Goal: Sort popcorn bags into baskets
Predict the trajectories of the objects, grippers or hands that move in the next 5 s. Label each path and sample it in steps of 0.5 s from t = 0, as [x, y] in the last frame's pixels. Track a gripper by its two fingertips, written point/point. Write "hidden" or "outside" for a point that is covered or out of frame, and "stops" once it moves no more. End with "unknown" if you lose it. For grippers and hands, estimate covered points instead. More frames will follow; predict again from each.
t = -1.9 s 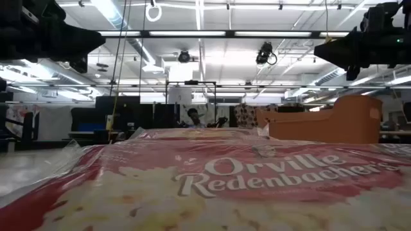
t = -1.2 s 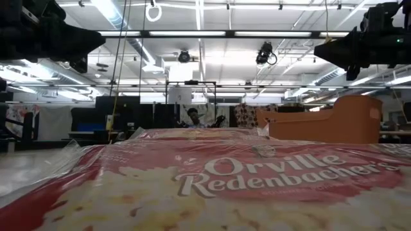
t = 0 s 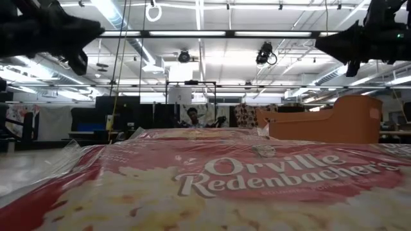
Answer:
robot's left gripper: [104, 29]/[101, 24] [101, 15]/[98, 10] outside [113, 33]/[102, 18] [122, 50]/[111, 35] [116, 57]/[101, 41] [119, 54]/[104, 41] [122, 63]/[110, 50] [122, 65]/[109, 51] stops
robot's right gripper: [315, 41]/[314, 45] [320, 23]/[318, 29] [303, 31]/[301, 36] [278, 67]/[277, 71] [254, 92]/[255, 100] [236, 102]/[242, 109] [229, 123]/[234, 127] [233, 138]/[238, 142] [233, 134]/[238, 139] [227, 138]/[231, 143] [226, 143]/[228, 145]

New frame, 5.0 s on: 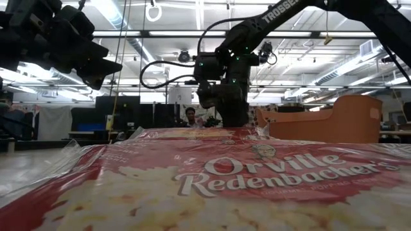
red popcorn bag: hidden hidden [236, 133] [244, 117] [261, 95] [288, 91] [298, 103] [307, 112] hidden hidden hidden
robot's left gripper: [121, 67]/[109, 53] [121, 67]/[109, 53] [120, 69]/[109, 55] [121, 69]/[109, 56] [128, 57]/[117, 46] [130, 44]/[120, 34] [130, 47]/[120, 37] [130, 51]/[120, 41] [129, 52]/[120, 41] [131, 53]/[123, 44] [132, 53]/[124, 44]
robot's right gripper: [226, 143]/[228, 145] [230, 149]/[230, 149] [233, 127]/[233, 127] [242, 98]/[242, 98] [261, 73]/[261, 73] [292, 79]/[292, 79] [301, 99]/[301, 99] [310, 96]/[310, 96] [315, 106]/[320, 107] [261, 85]/[264, 86] [222, 108]/[225, 109]

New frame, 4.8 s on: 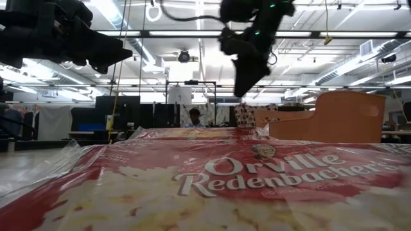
robot's left gripper: [132, 53]/[124, 44] [132, 54]/[124, 46] [131, 58]/[124, 49] [131, 60]/[123, 51] [130, 62]/[123, 53] [130, 62]/[123, 52] [130, 62]/[123, 53] [130, 63]/[123, 54] [129, 67]/[122, 58] [129, 67]/[122, 57] [129, 70]/[121, 62]
robot's right gripper: [233, 97]/[236, 98] [232, 128]/[236, 128] [237, 136]/[240, 137] [247, 127]/[249, 124] [223, 134]/[225, 127] [232, 155]/[235, 144] [236, 154]/[236, 150] [231, 139]/[231, 138] [226, 114]/[226, 114] [225, 136]/[228, 132] [234, 148]/[236, 146]

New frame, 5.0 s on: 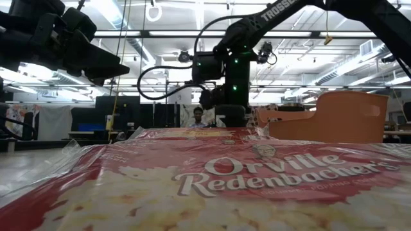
robot's left gripper: [129, 70]/[121, 62] [128, 71]/[121, 62] [128, 71]/[121, 62] [128, 71]/[121, 63] [128, 72]/[121, 64] [128, 72]/[121, 64] [128, 72]/[121, 63] [127, 77]/[121, 68] [133, 100]/[128, 94] [137, 115]/[128, 108] [133, 147]/[123, 141]
robot's right gripper: [234, 148]/[236, 146] [235, 150]/[235, 150] [224, 136]/[225, 136] [223, 149]/[227, 148] [227, 153]/[228, 152] [229, 132]/[230, 132] [244, 82]/[244, 82] [243, 96]/[243, 94] [241, 104]/[242, 106] [275, 99]/[276, 111] [275, 118]/[276, 127]

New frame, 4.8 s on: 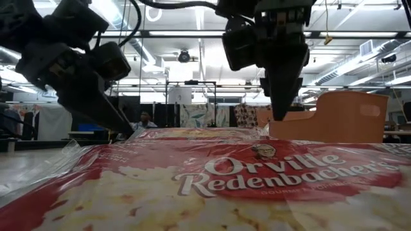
red popcorn bag: [198, 135] [193, 133] [188, 132] [185, 127] [182, 120] [198, 100] [213, 84] [220, 76] [230, 64] [247, 60] [264, 77]
robot's left gripper: [132, 136]/[123, 129] [136, 151]/[126, 145] [145, 145]/[137, 138] [152, 129]/[145, 123] [152, 118]/[150, 117] [172, 82]/[171, 81] [198, 50]/[197, 49] [203, 47]/[202, 46] [209, 31]/[209, 30] [201, 26]/[199, 21] [180, 43]/[176, 34]
robot's right gripper: [278, 108]/[279, 118] [257, 134]/[260, 144] [227, 128]/[230, 134] [227, 128]/[227, 129] [222, 112]/[222, 112] [220, 54]/[221, 63] [235, 49]/[236, 61] [232, 49]/[233, 59] [235, 53]/[235, 59] [251, 60]/[251, 61] [282, 78]/[283, 77]

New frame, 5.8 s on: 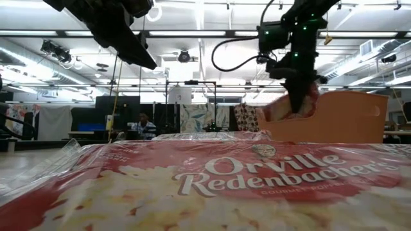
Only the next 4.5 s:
red popcorn bag with barcode: [212, 138] [212, 138] [212, 138] [212, 138] [205, 137] [203, 131] [209, 122] [219, 100] [222, 95] [242, 81]
red popcorn bag: hidden hidden hidden hidden hidden hidden hidden [231, 135] [231, 134] [216, 140]
robot's left gripper: [155, 67]/[147, 58] [149, 83]/[141, 75] [152, 117]/[147, 111] [147, 155]/[143, 145] [155, 152]/[149, 137] [161, 145]/[159, 139] [164, 125]/[163, 124] [178, 101]/[178, 100] [178, 98]/[177, 97] [174, 114]/[169, 108]
robot's right gripper: [296, 112]/[300, 111] [287, 87]/[293, 90] [254, 83]/[258, 89] [265, 106]/[264, 113] [252, 138]/[252, 141] [253, 124]/[252, 129] [228, 71]/[230, 78] [219, 78]/[221, 89] [224, 83]/[225, 87] [238, 70]/[238, 72]

